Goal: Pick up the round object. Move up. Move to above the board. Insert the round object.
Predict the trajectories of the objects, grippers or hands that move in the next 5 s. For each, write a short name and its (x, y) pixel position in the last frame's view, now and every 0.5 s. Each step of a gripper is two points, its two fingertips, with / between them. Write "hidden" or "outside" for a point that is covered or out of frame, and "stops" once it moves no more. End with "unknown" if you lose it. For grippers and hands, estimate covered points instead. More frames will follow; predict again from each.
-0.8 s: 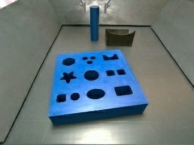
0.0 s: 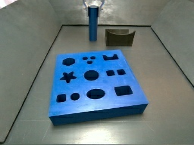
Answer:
blue cylinder peg: (93, 24) (93, 24) (93, 24) (93, 24) (93, 24) (93, 24) (93, 24) (93, 24) (93, 24) (96, 14) (98, 7)
gripper: (98, 17)/(90, 17) (98, 17)/(90, 17) (98, 16)/(90, 16) (98, 17)/(90, 17) (98, 17)/(90, 17) (98, 17)/(90, 17) (98, 17)/(90, 17) (98, 17)/(90, 17) (98, 17)/(90, 17) (102, 7)/(94, 7) outside

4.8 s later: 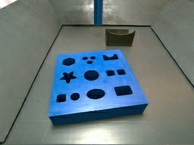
blue cylinder peg: (98, 8) (97, 5) (96, 2) (95, 0) (93, 0) (96, 4) (108, 22) (102, 34) (95, 46) (91, 52) (87, 55)
blue board with shaped holes: (95, 84) (95, 84) (95, 84) (95, 84) (95, 84) (95, 84) (95, 84) (95, 84) (95, 84) (94, 84) (91, 83)
gripper: outside outside outside outside outside outside (125, 2)/(106, 2) (113, 21)/(94, 22) (103, 35)/(86, 35) (102, 42)/(85, 41) (96, 46)/(80, 46)

